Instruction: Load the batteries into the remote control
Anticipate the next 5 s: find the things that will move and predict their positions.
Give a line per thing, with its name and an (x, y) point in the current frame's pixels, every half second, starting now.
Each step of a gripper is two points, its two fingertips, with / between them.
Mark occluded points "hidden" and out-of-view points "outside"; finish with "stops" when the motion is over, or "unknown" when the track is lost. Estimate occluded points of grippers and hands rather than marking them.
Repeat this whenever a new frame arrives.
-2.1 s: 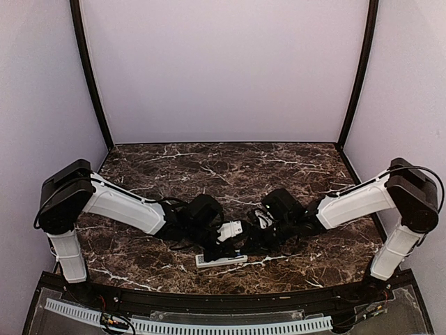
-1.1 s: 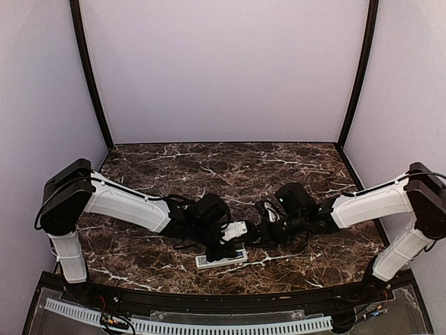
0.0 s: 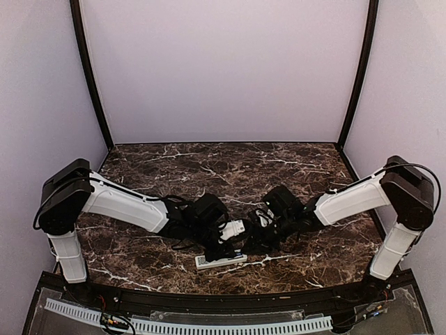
robot's left gripper: (232, 251)/(234, 256) (229, 246)/(232, 255) (224, 234)/(228, 247) (183, 188)/(200, 205) (164, 183)/(186, 199) (167, 188)/(188, 203) (168, 189)/(189, 205) (168, 189)/(188, 205) (169, 190)/(189, 206) (146, 177)/(167, 183) (124, 198)/(140, 209)
robot's right gripper: (241, 252)/(243, 253) (238, 253)/(239, 253) (233, 253)/(234, 253) (223, 216)/(232, 206) (236, 249)/(232, 236) (237, 253)/(234, 246) (234, 255)/(232, 249) (233, 256)/(232, 252) (233, 258)/(230, 250) (228, 219)/(228, 207) (237, 216)/(238, 199)

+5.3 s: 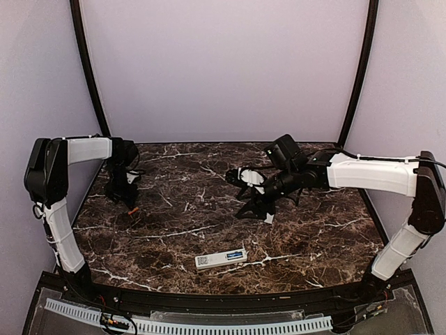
orange battery: (133, 211) (133, 211) hidden (185, 192) (190, 181) (194, 163) (193, 149) (189, 164) (191, 177) (186, 179) (183, 185)
robot's left gripper: (118, 203)/(132, 209) (128, 212)/(135, 215) (131, 214)/(132, 214) (164, 191)/(165, 192) (187, 189)/(188, 190) (200, 156)/(201, 157) (191, 154)/(193, 154) (187, 165)/(188, 166) (193, 182)/(194, 184) (184, 184)/(185, 186) (183, 186)/(184, 188)
robot's right gripper: (237, 216)/(238, 199) (237, 216)/(238, 199) (237, 214)/(238, 198) (247, 173)/(256, 168) (251, 171)/(259, 170) (249, 157)/(258, 156) (252, 160)/(261, 159) (249, 151)/(258, 154) (231, 174)/(239, 177) (192, 180)/(199, 183) (185, 179)/(190, 181)

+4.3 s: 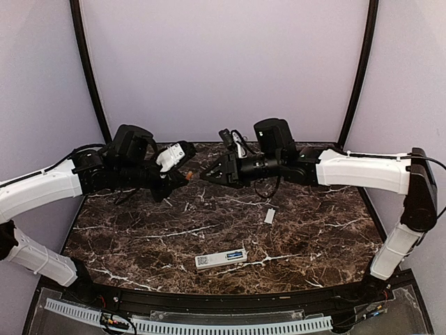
orange battery: (187, 177) (183, 183) (184, 187) hidden hidden (182, 186) hidden hidden (188, 164) stops
robot's left gripper: (187, 181)/(187, 183) (183, 185)/(184, 187) (182, 189)/(183, 191) (181, 188)/(182, 189) (181, 189)/(182, 190) (180, 190)/(181, 192) (180, 191)/(181, 192) (180, 191)/(181, 193) (156, 160)/(165, 183) (176, 154)/(182, 173) (186, 156)/(189, 167)
robot's right gripper: (201, 177)/(209, 180) (185, 177)/(191, 180) (185, 180)/(187, 181) (183, 184)/(186, 185) (182, 187)/(185, 188) (183, 189)/(184, 190) (181, 188)/(184, 189) (182, 188)/(183, 188) (188, 170)/(189, 171) (194, 157)/(195, 157) (194, 157)/(195, 157)

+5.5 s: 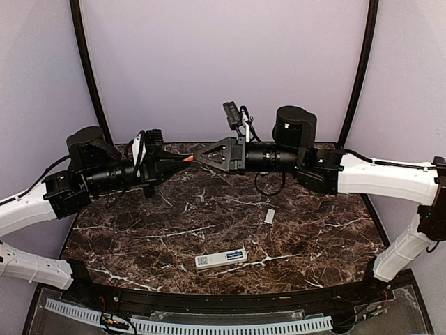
orange battery: (189, 159) (198, 194) (216, 246) (227, 254) (227, 256) stops
robot's left gripper: (189, 160)/(190, 163) (194, 200)/(195, 202) (214, 251)/(214, 252) (224, 254)/(224, 256) (224, 255)/(224, 257) (223, 256)/(224, 257) (225, 256)/(225, 258) (228, 256)/(229, 259) (230, 255)/(231, 262) (227, 246)/(230, 261) (206, 247)/(210, 268)
robot's right gripper: (194, 156)/(195, 157) (238, 170)/(247, 174) (250, 225)/(259, 227) (244, 238)/(251, 239) (243, 238)/(249, 240) (242, 239)/(248, 240) (243, 240)/(249, 242) (242, 240)/(249, 242) (243, 240)/(249, 242) (244, 239)/(251, 241) (238, 236)/(258, 237)

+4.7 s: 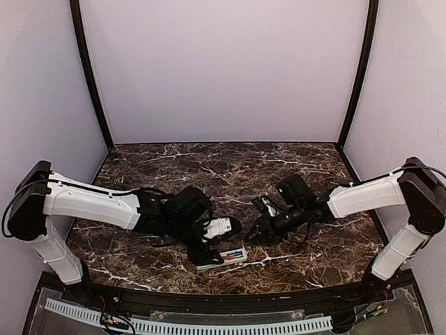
white remote control: (222, 260) (222, 260) (222, 260) (223, 260) (224, 260) (231, 257) (242, 253) (247, 251) stops
orange battery: (230, 258) (230, 258) (230, 258) (231, 258) (233, 258) (240, 256) (254, 252) (261, 249) stops
blue battery: (235, 255) (235, 255) (235, 255) (236, 255) (238, 256) (244, 254) (255, 249) (261, 247) stops
robot's left gripper: (219, 245)/(222, 263) (204, 245)/(208, 267) (206, 254)/(206, 274) (207, 259)/(207, 270) (208, 259)/(208, 269) (218, 256)/(219, 265) (232, 249)/(233, 261) (232, 247)/(234, 264) (230, 245)/(232, 263) (251, 232)/(253, 244) (258, 238)/(259, 248)
robot's right gripper: (245, 240)/(253, 242) (237, 237)/(260, 237) (243, 231)/(267, 231) (248, 229)/(272, 229) (252, 231)/(275, 231) (258, 226)/(281, 226) (261, 225)/(284, 226) (266, 220)/(289, 222) (268, 223)/(282, 226) (265, 235)/(274, 237) (265, 242)/(271, 244)

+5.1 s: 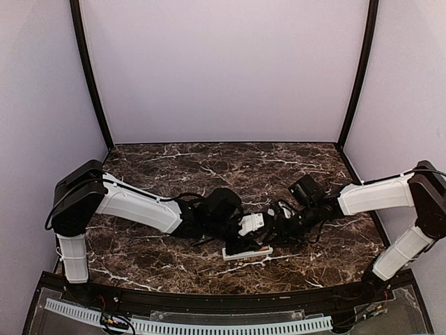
robot's left gripper: (258, 239)/(260, 249) (258, 239)/(259, 250) (258, 239)/(260, 252) (266, 245)/(266, 253) (267, 247)/(267, 253) (268, 250)/(268, 251) (260, 247)/(260, 249) (230, 238)/(233, 256) (227, 241)/(229, 260) (229, 248)/(230, 261) (229, 249)/(229, 260)
robot's right gripper: (264, 243)/(270, 244) (262, 245)/(268, 247) (259, 241)/(264, 244) (274, 241)/(280, 244) (272, 245)/(279, 248) (272, 245)/(278, 248) (273, 245)/(279, 247) (266, 248)/(271, 250) (264, 250)/(269, 251) (263, 250)/(268, 252) (257, 247)/(262, 249)

